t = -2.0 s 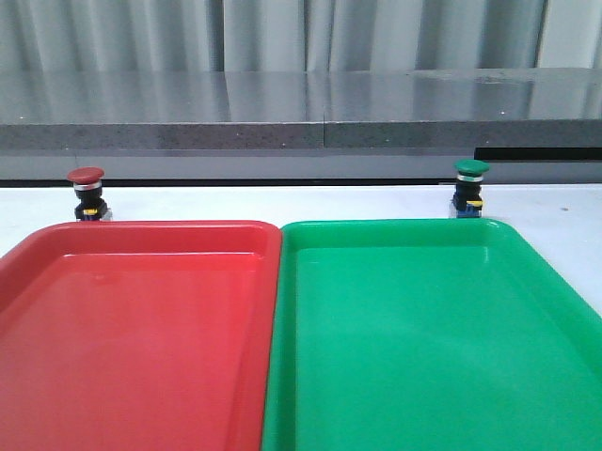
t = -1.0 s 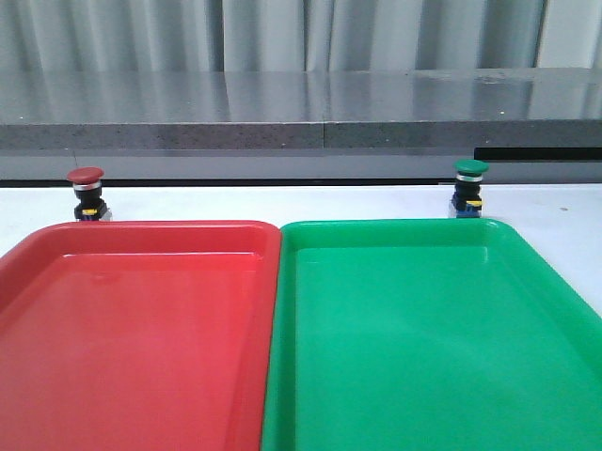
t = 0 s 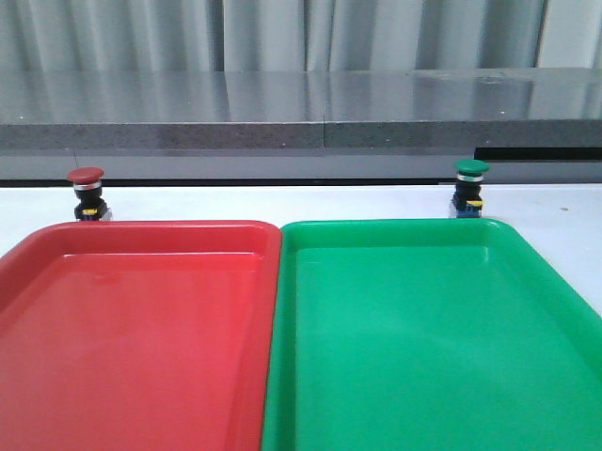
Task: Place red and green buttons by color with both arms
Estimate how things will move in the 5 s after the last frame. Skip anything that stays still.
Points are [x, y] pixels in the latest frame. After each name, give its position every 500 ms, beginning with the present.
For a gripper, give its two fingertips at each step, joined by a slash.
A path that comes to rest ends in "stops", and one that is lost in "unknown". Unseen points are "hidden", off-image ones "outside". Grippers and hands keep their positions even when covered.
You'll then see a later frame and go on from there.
red mushroom push button: [89, 195] [89, 195] [89, 195] [90, 195] [91, 195] [91, 195] [93, 141] [108, 134] [120, 215] [127, 241] [129, 257]
robot's left gripper: outside outside outside/[36, 37] [64, 121]/[124, 116] [82, 181]/[138, 180] [96, 189]/[128, 189] [96, 143]/[121, 141] [116, 115]/[145, 109] [131, 204]/[161, 198] [135, 227]/[166, 220] [134, 249]/[171, 242]

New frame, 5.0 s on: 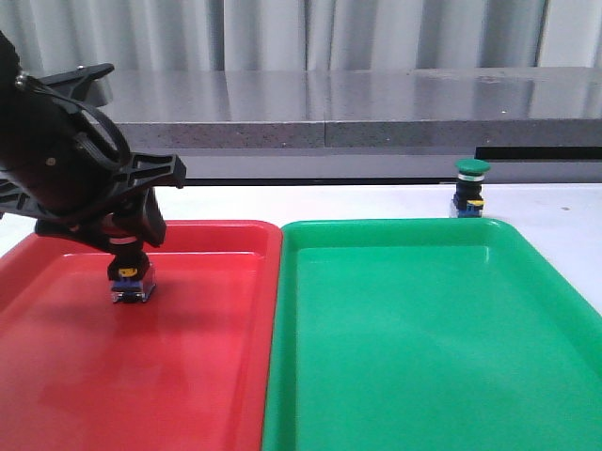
robot's left gripper: [134, 249]/[171, 242] [113, 193]/[182, 178] outside/[12, 13] outside outside outside outside outside outside stops

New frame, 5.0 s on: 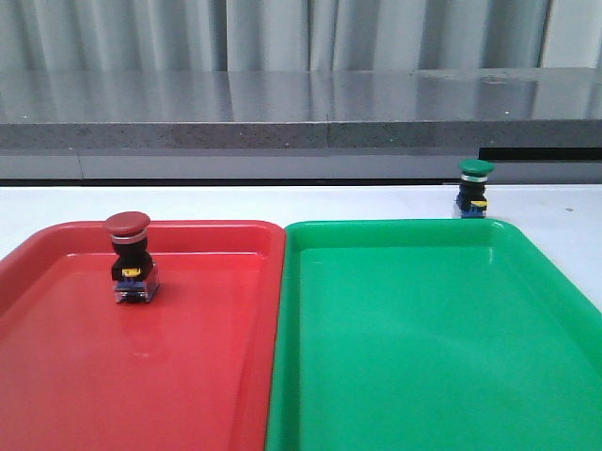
green mushroom push button: [469, 190] [469, 190] [469, 190] [469, 190] [469, 190] [469, 190] [469, 190] [471, 190] [475, 187] [483, 101] [457, 177]
robot's right gripper: outside outside outside outside outside [471, 88]/[535, 91] [436, 162]/[491, 163] [439, 178]/[486, 179] [452, 178]/[482, 179] [455, 82]/[488, 82] [417, 152]/[453, 151]

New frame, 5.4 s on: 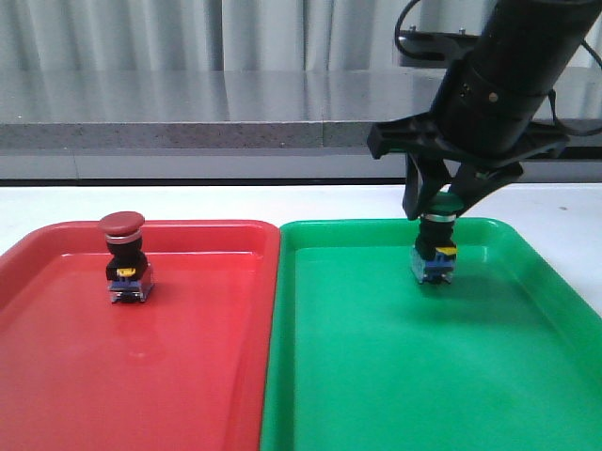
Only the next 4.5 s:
green mushroom push button: [436, 238] [437, 256] stops
robot's right gripper: [408, 216]/[444, 215] [410, 236]/[449, 236] [386, 201]/[448, 203] outside outside outside outside outside outside outside

